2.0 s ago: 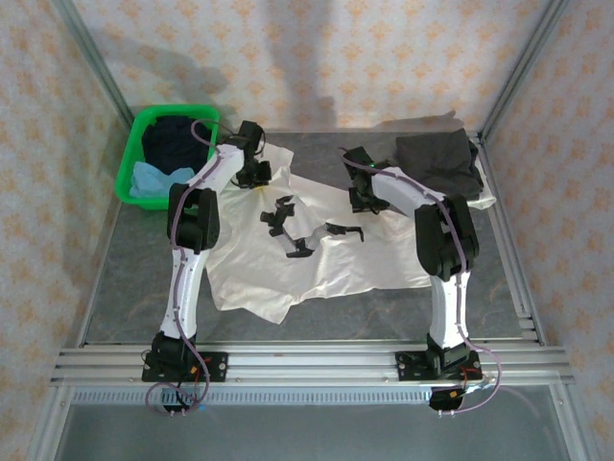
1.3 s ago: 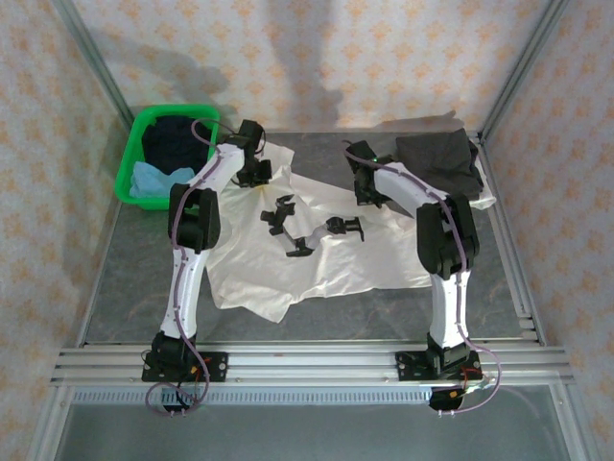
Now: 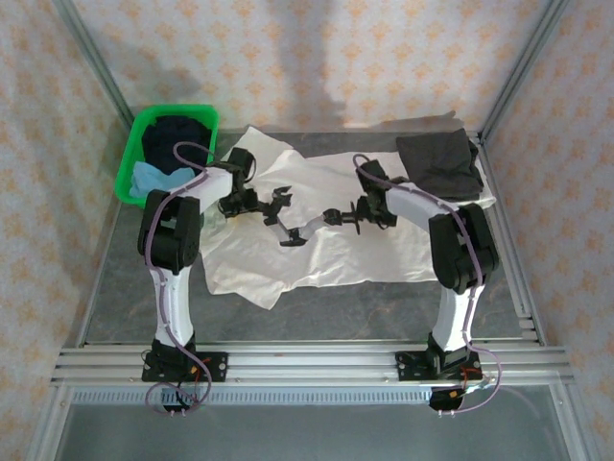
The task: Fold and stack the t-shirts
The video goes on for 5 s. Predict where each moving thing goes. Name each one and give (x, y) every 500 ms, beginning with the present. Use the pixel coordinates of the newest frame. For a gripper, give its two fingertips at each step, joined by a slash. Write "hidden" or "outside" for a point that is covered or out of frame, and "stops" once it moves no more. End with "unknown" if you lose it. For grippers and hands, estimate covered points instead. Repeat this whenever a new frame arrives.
robot's left gripper: (236, 213)/(251, 210) (221, 213)/(239, 209) (187, 281)/(201, 273) (195, 274)/(203, 269) (197, 268)/(200, 266) (190, 268)/(193, 266) (193, 279)/(195, 278) (193, 281)/(202, 275) (196, 280)/(202, 276) (196, 265)/(196, 265) (192, 258)/(192, 258)
robot's right gripper: (364, 215)/(385, 218) (356, 247)/(381, 251) (382, 254)/(416, 264) (387, 264)/(421, 275) (389, 266)/(423, 278) (397, 284)/(429, 299) (394, 282)/(426, 299) (395, 281)/(427, 298) (396, 281)/(428, 298) (397, 283)/(429, 300) (399, 284)/(424, 304)

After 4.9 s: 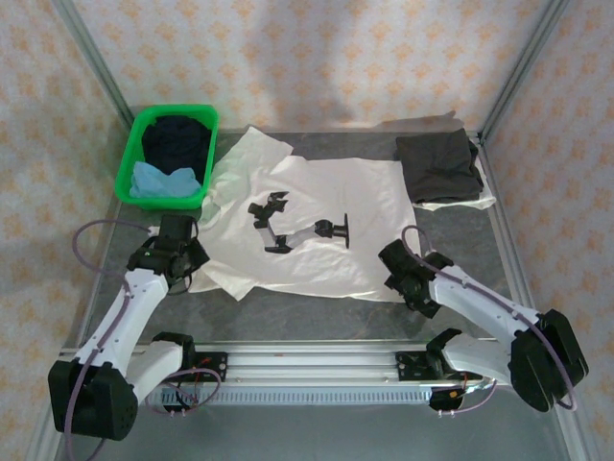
white t-shirt with robot arm print: (305, 224) (305, 222) (305, 218) (304, 209) stops
robot's left gripper: (192, 258)/(192, 258) (190, 247)/(190, 247) (199, 233)/(199, 233) (211, 197)/(211, 197) (211, 185)/(211, 185) (209, 191)/(209, 191) (179, 234)/(179, 234) (184, 250)/(184, 250) (197, 219)/(197, 219) (199, 209)/(208, 207) (214, 217)/(230, 216)
robot's right gripper: (400, 284)/(427, 304) (402, 289)/(418, 305) (415, 272)/(415, 272) (416, 233)/(416, 233) (415, 222)/(415, 222) (415, 224)/(415, 224) (427, 247)/(427, 247) (426, 252)/(426, 252) (418, 230)/(418, 230) (418, 222)/(426, 224) (380, 239)/(394, 242)

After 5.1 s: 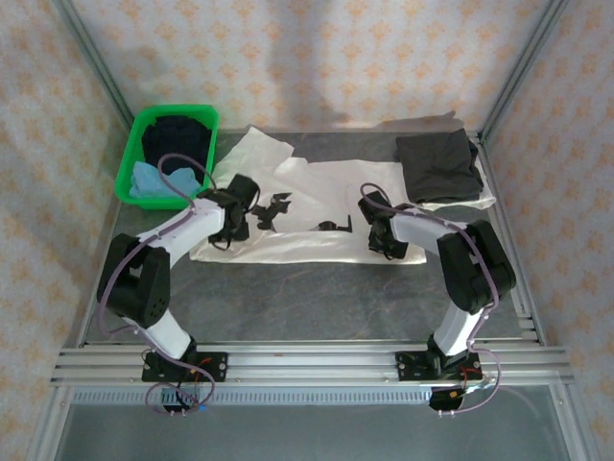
white t-shirt with robot arm print: (304, 206) (308, 215) (307, 220) stops
robot's left gripper: (218, 234)/(233, 233) (208, 264)/(219, 261) (198, 278)/(208, 274) (248, 257)/(261, 255) (261, 246)/(261, 246) (278, 220)/(278, 220) (263, 221)/(282, 224) (235, 226)/(254, 224) (248, 220)/(248, 220) (243, 213)/(262, 213) (207, 246)/(232, 242)
robot's right gripper: (383, 247)/(397, 250) (391, 259)/(405, 264) (394, 259)/(410, 264) (391, 254)/(407, 259) (392, 253)/(408, 258) (394, 252)/(410, 257) (392, 248)/(409, 253) stops

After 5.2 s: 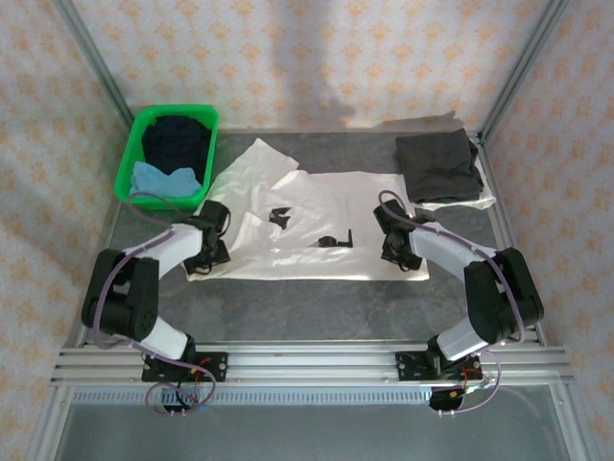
white t-shirt with robot arm print: (303, 221) (301, 224) (302, 230) (302, 236) stops
robot's left gripper: (196, 266)/(217, 259) (187, 271)/(210, 259) (228, 240)/(252, 234) (233, 259)/(257, 252) (245, 165)/(271, 159) (244, 164)/(266, 158) (244, 157)/(251, 154) (246, 154)/(246, 154) (230, 145)/(230, 145) (233, 157)/(233, 156) (233, 151)/(233, 151)
robot's right gripper: (395, 255)/(411, 260) (400, 262)/(415, 270) (383, 250)/(398, 257) (394, 268)/(410, 275) (387, 195)/(404, 201) (385, 193)/(401, 196) (386, 196)/(402, 199) (382, 200)/(386, 201) (367, 210)/(378, 212) (383, 189)/(398, 192) (383, 192)/(392, 194)

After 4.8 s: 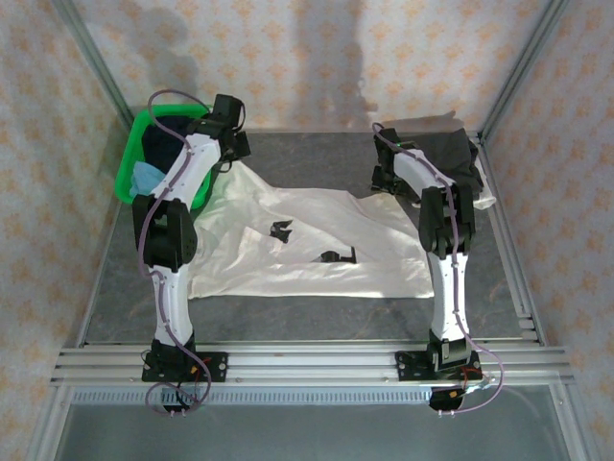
white t-shirt with robot arm print: (301, 239) (301, 237) (305, 246) (306, 256) (306, 260) (305, 262) (305, 262) (305, 262) (305, 262) (306, 254) (307, 250)
robot's left gripper: (233, 153)/(233, 153) (234, 142)/(234, 142) (207, 174)/(207, 174) (196, 235)/(197, 235) (198, 248)/(198, 248) (197, 257)/(200, 255) (195, 257)/(196, 256) (196, 267)/(213, 259) (204, 259)/(205, 259) (201, 230)/(201, 230) (202, 204)/(202, 204)
robot's right gripper: (381, 190)/(395, 193) (389, 192)/(389, 192) (418, 198)/(418, 198) (425, 228)/(425, 228) (423, 245)/(424, 245) (422, 249)/(430, 253) (423, 252)/(434, 258) (416, 261)/(429, 269) (415, 262)/(421, 265) (421, 238)/(421, 238) (417, 217)/(417, 217)

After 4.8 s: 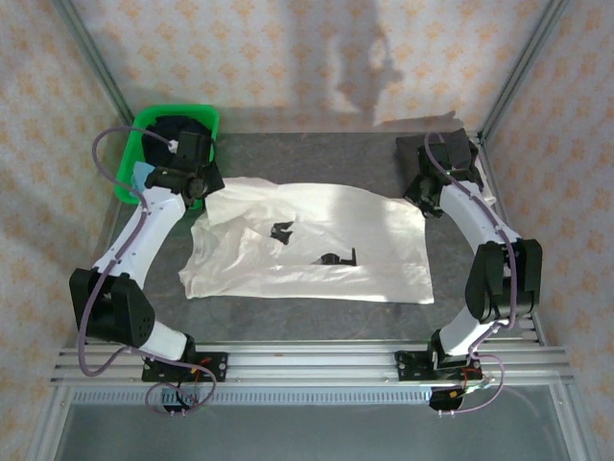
white t-shirt with robot arm print: (307, 244) (306, 259) (306, 260) (306, 260) (306, 260) (308, 260) (311, 261) (309, 259) (301, 252) (292, 251) (296, 252)
robot's left gripper: (204, 180)/(204, 180) (195, 239)/(195, 239) (199, 261)/(199, 261) (203, 269)/(208, 268) (213, 250)/(228, 246) (242, 268)/(254, 267) (254, 287)/(266, 287) (256, 261)/(271, 259) (250, 224)/(263, 219) (231, 230)/(251, 223) (230, 222)/(253, 212)
robot's right gripper: (422, 201)/(422, 201) (422, 244)/(422, 244) (425, 251)/(425, 251) (424, 252)/(431, 255) (402, 248)/(411, 253) (403, 254)/(411, 258) (404, 253)/(413, 257) (398, 244)/(408, 249) (410, 252)/(419, 257) (374, 228)/(383, 230) (406, 251)/(414, 256)

